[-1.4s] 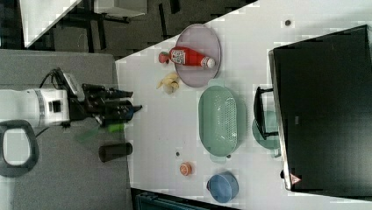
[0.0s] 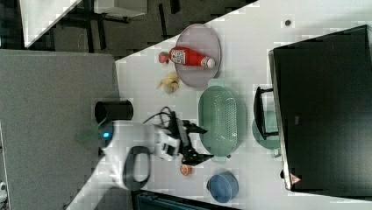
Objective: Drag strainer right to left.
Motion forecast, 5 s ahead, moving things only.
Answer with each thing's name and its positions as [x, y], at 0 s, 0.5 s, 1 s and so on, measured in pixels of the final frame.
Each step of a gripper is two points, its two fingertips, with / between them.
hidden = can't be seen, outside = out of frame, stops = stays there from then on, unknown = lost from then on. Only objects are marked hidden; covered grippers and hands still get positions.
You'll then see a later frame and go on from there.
green oval strainer: [221, 121] [219, 121] [216, 121] [209, 122] [199, 122] [188, 123] [177, 124] [167, 125] [159, 126] [154, 127] [155, 128]
black robot gripper: [208, 131]/[214, 155] [211, 124]/[216, 148] [214, 118]/[217, 141] [209, 115]/[212, 138] [199, 116]/[202, 138] [188, 118]/[190, 139] [176, 120]/[178, 140] [166, 120]/[169, 139] [158, 120]/[160, 140] [153, 120]/[154, 141] [140, 120]/[146, 135]

